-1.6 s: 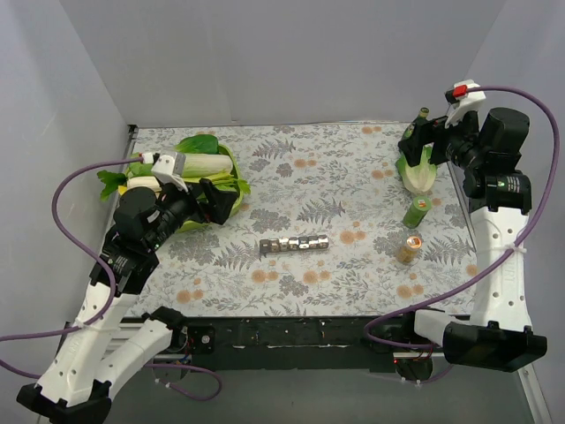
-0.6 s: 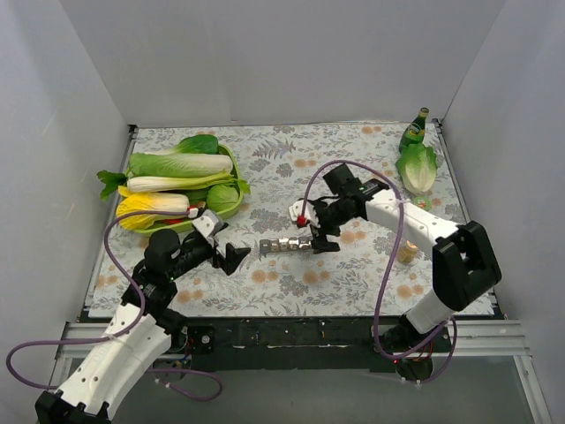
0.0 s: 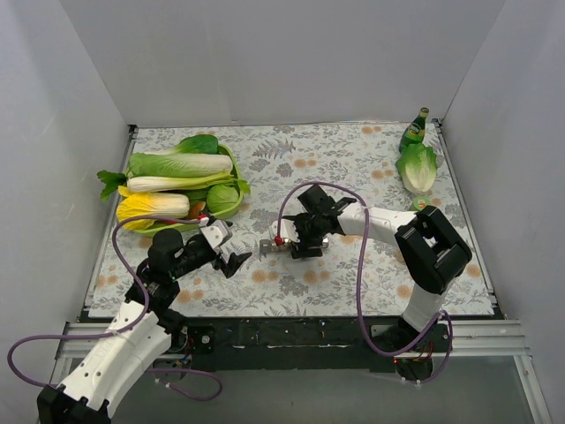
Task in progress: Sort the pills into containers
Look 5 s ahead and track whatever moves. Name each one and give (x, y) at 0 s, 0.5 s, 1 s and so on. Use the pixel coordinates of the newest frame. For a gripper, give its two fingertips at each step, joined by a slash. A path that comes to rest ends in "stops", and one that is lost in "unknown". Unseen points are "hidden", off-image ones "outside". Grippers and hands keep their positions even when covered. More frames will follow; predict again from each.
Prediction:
grey weekly pill organizer: (294, 245) (305, 247) (316, 250) (316, 250) (315, 250) (315, 251) (314, 252) stops
robot's left gripper: (233, 224)/(252, 253) (244, 233)/(255, 260) (267, 248)/(270, 275) (280, 242)/(282, 268) (286, 243)/(289, 260) (287, 247)/(289, 258) (286, 250)/(288, 262) (286, 251)/(288, 263) (285, 252)/(287, 263) (285, 254)/(287, 264) (283, 248)/(289, 260)
robot's right gripper: (301, 257)/(295, 235) (303, 251)/(300, 238) (322, 256)/(319, 243) (321, 256)/(318, 243) stops

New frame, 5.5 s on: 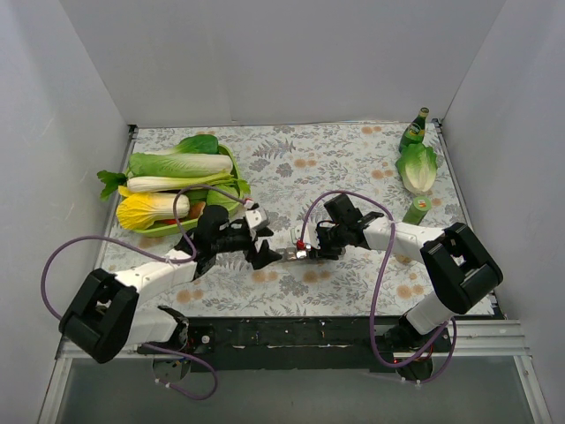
robot's left gripper: (274, 235)/(282, 257) (274, 243)/(281, 266) (275, 238)/(282, 257) (275, 231)/(284, 248) (272, 227)/(283, 242) (271, 217)/(286, 233) (264, 209)/(284, 225) (258, 207)/(281, 218) (274, 227)/(279, 228) (279, 236)/(281, 236) (279, 238)/(281, 237)
robot's right gripper: (316, 258)/(313, 245) (315, 258)/(313, 245) (315, 257)/(313, 244) (315, 257)/(313, 244) (315, 257)/(313, 244) (315, 257)/(313, 244) (319, 264)/(314, 241) (323, 268)/(318, 243) (323, 267)/(320, 244) stops

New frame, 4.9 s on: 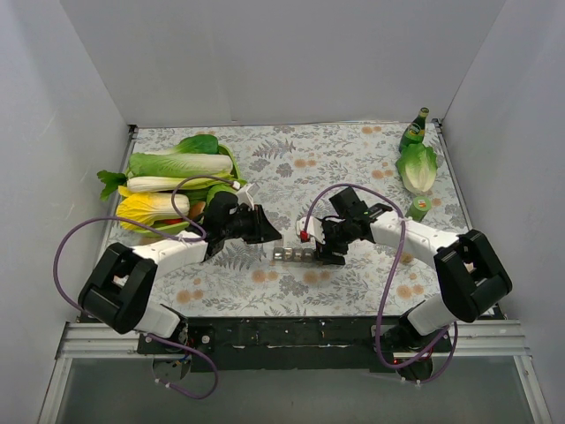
clear bottle of yellow pills: (409, 250) (409, 250) (409, 250) (409, 250) (409, 250) (409, 250) (409, 250) (405, 250) (363, 264) (341, 269) (341, 269)
robot's left gripper: (279, 236)/(281, 236) (280, 243)/(281, 243) (280, 240)/(282, 240) (267, 220)/(281, 220) (239, 200)/(262, 213) (240, 221)/(262, 235) (242, 222)/(264, 236) (249, 224)/(268, 241) (259, 233)/(272, 254) (273, 243)/(286, 265) (322, 254)/(328, 285)
robot's right gripper: (322, 263)/(320, 241) (324, 263)/(323, 249) (324, 260)/(323, 247) (329, 265)/(324, 238) (373, 238)/(382, 212) (407, 239)/(427, 223) (403, 250)/(418, 240) (403, 249)/(412, 241) (365, 265)/(365, 252) (349, 266)/(348, 240) (365, 246)/(379, 224)

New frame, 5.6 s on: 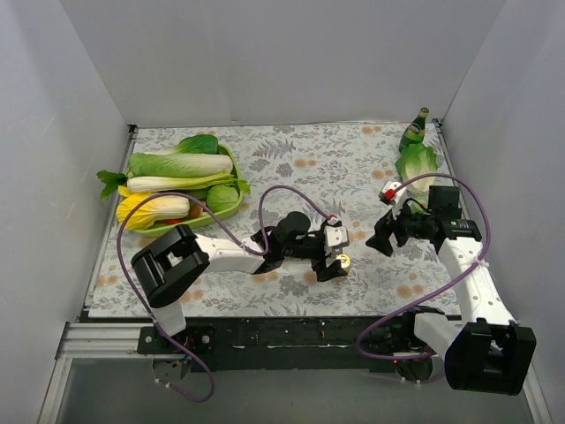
clear bottle of yellow pills: (341, 269) (341, 269) (332, 259) (321, 238) (314, 224) (315, 220) (315, 217) (315, 217) (316, 222) stops
gold bottle cap: (343, 261) (343, 261) (328, 246) (313, 227) (304, 214) (304, 213) (303, 211) (303, 212) (303, 217) stops
robot's left gripper: (344, 246)/(348, 274) (348, 258)/(349, 270) (332, 242)/(338, 252) (315, 222)/(324, 226) (302, 211)/(311, 212) (302, 209)/(310, 209) (284, 206)/(305, 220) (296, 206)/(309, 245) (310, 212)/(318, 242) (311, 218)/(315, 231) (298, 213)/(307, 216)
robot's right gripper: (366, 241)/(380, 221) (366, 242)/(380, 221) (353, 257)/(353, 232) (323, 261)/(317, 233) (310, 242)/(309, 227) (305, 241)/(304, 229) (309, 242)/(307, 227) (313, 245)/(305, 226) (314, 250)/(305, 231) (313, 252)/(305, 233) (308, 242)/(306, 224)

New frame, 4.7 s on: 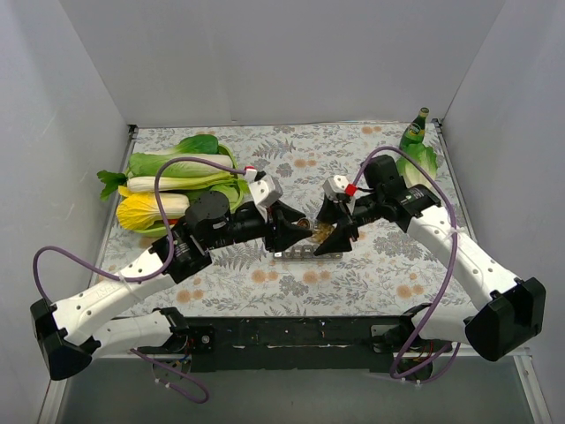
clear bottle of yellow pills: (316, 230) (314, 223) (313, 223) (317, 236) (317, 237) (317, 236) (315, 231) (314, 227) (316, 235) (319, 245) (318, 245)
gold bottle cap: (303, 224) (301, 216) (301, 217) (305, 232) (305, 233) (305, 232) (303, 225) (302, 220) (305, 229) (307, 240) (307, 241)
robot's left gripper: (305, 217)/(311, 228) (299, 210)/(308, 207) (279, 200)/(301, 197) (296, 221)/(302, 255) (306, 221)/(307, 248) (311, 225)/(313, 243) (304, 219)/(312, 225) (300, 221)/(315, 210) (280, 223)/(296, 240) (303, 228)/(303, 259) (316, 233)/(317, 256)
robot's right gripper: (312, 251)/(306, 233) (309, 239)/(309, 222) (309, 240)/(309, 222) (314, 257)/(308, 239) (314, 258)/(308, 240) (314, 258)/(307, 241) (311, 250)/(308, 233) (312, 244)/(312, 227) (314, 256)/(310, 239) (317, 265)/(310, 248) (316, 265)/(310, 248)

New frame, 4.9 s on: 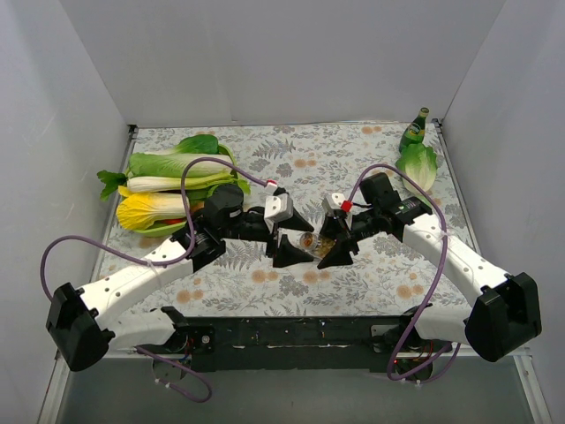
gold bottle cap: (307, 240) (305, 242) (302, 243) (298, 245) (297, 242) (295, 239) hidden (232, 257) stops
robot's left gripper: (314, 231)/(314, 258) (316, 236)/(317, 237) (302, 212)/(316, 241) (292, 224)/(303, 260) (299, 231)/(307, 256) (297, 236)/(303, 248) (264, 233)/(274, 237) (227, 258)/(238, 254) (219, 258)/(245, 247) (271, 232)/(280, 248) (302, 235)/(309, 256)
robot's right gripper: (316, 265)/(310, 248) (316, 264)/(310, 248) (315, 264)/(310, 247) (315, 264)/(310, 247) (315, 264)/(310, 247) (315, 263)/(309, 246) (315, 262)/(312, 245) (319, 255)/(318, 239) (320, 256)/(319, 239) (320, 262)/(316, 244) (320, 262)/(316, 245)

